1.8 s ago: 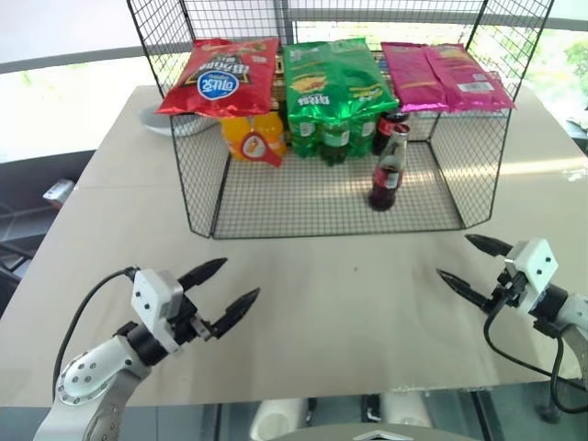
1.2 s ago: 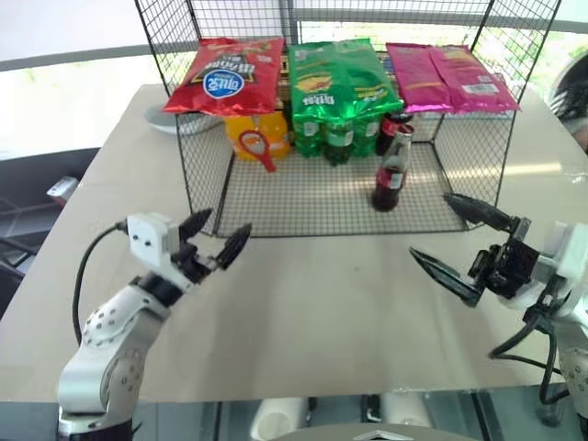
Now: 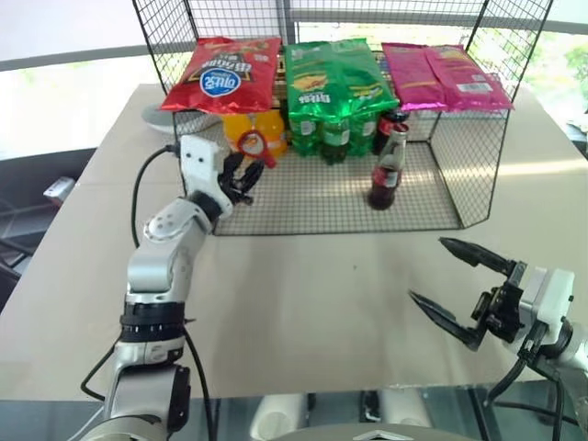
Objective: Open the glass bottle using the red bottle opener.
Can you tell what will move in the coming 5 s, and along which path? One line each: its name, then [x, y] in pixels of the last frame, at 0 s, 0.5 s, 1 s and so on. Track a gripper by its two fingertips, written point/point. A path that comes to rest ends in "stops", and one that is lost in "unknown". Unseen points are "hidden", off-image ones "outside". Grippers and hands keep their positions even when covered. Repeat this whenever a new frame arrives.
red bottle opener: [256, 148] [255, 147] [259, 160] [281, 200] [293, 225] [296, 238] [303, 240] [346, 259] [390, 269] [407, 266] [413, 258]
glass cola bottle: [388, 170] [387, 170] [386, 170] [383, 169] [380, 168] [379, 168] [379, 168] [384, 169] [385, 168] [383, 167] [362, 183]
red bottle cap: [401, 128] [400, 127] [399, 127] [394, 126] [391, 125] [390, 124] [390, 124] [397, 125] [398, 124] [396, 123] [364, 139]
left gripper: [243, 152]/[264, 159] [250, 152]/[261, 155] [259, 165]/[264, 168] [283, 205]/[288, 208] [296, 230]/[301, 234] [300, 242]/[304, 246] [308, 244]/[312, 248] [313, 209]/[326, 226] [341, 174]/[365, 200] [374, 161]/[396, 181] [357, 174]/[378, 196]
right gripper: [439, 239]/[409, 292] [440, 238]/[409, 290] [423, 237]/[395, 286] [353, 235]/[337, 274] [317, 237]/[309, 266] [310, 246]/[301, 272] [307, 254]/[299, 271] [342, 276]/[337, 284] [381, 284]/[376, 290] [394, 279]/[389, 284] [401, 270]/[396, 276]

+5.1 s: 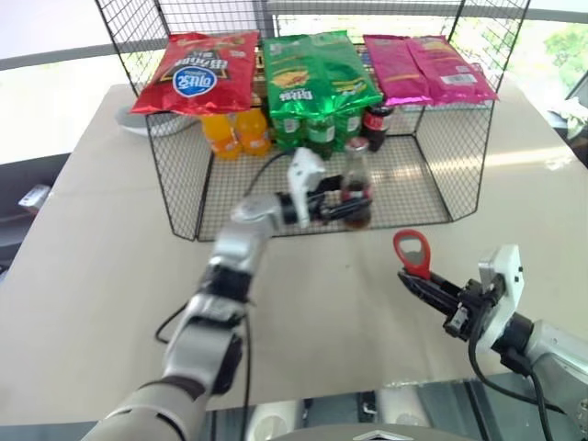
red bottle opener: [414, 256] [408, 242] [385, 222] [356, 206] [342, 199] [333, 201] [330, 202] [329, 204] [332, 189] [335, 173] [363, 177]
glass cola bottle: [356, 187] [318, 235] [315, 235] [313, 235] [319, 235] [318, 237] [317, 238] [317, 239] stops
red bottle cap: [356, 143] [319, 196] [313, 196] [311, 196] [316, 196] [316, 198] [314, 200] [314, 201] [314, 204] [314, 206] [307, 220]
left gripper: [352, 177]/[372, 201] [314, 222]/[334, 250] [313, 218]/[334, 244] [312, 214]/[334, 240] [322, 214]/[340, 239] [322, 216]/[340, 241] [320, 218]/[339, 243] [318, 219]/[338, 245] [319, 219]/[339, 247] stops
right gripper: [402, 268]/[398, 274] [398, 253]/[393, 258] [381, 225]/[376, 232] [358, 200]/[354, 209] [348, 190]/[345, 204] [342, 189]/[340, 204] [339, 187]/[337, 201] [337, 185]/[335, 198] [340, 170]/[340, 183] [343, 155]/[345, 169] [371, 171]/[370, 183]

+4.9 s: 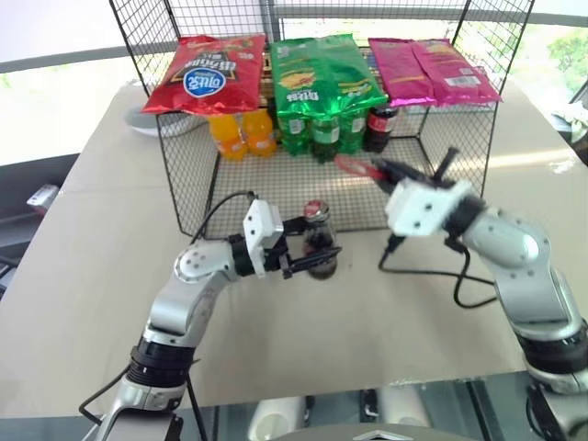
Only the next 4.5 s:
red bottle opener: [361, 167] [368, 204] [375, 240] [374, 260] [370, 263] stops
glass cola bottle: [320, 243] [320, 242] [321, 242] [328, 236] [329, 236] [321, 243] [316, 240] [316, 236] [321, 235] [324, 237]
red bottle cap: [314, 208] [288, 254] [262, 300] [249, 322] stops
left gripper: [321, 220]/[342, 249] [321, 219]/[343, 248] [322, 219]/[343, 247] [331, 214]/[352, 241] [333, 215]/[353, 241] [321, 221]/[342, 248] [314, 219]/[336, 245] [313, 214]/[335, 240] [317, 215]/[337, 247] [309, 216]/[326, 257]
right gripper: [371, 160]/[370, 172] [372, 203]/[369, 213] [373, 247]/[368, 255] [396, 262]/[376, 275] [412, 236]/[382, 260] [407, 217]/[376, 245] [406, 216]/[374, 244] [406, 216]/[375, 245] [406, 217]/[375, 245] [403, 213]/[372, 242]

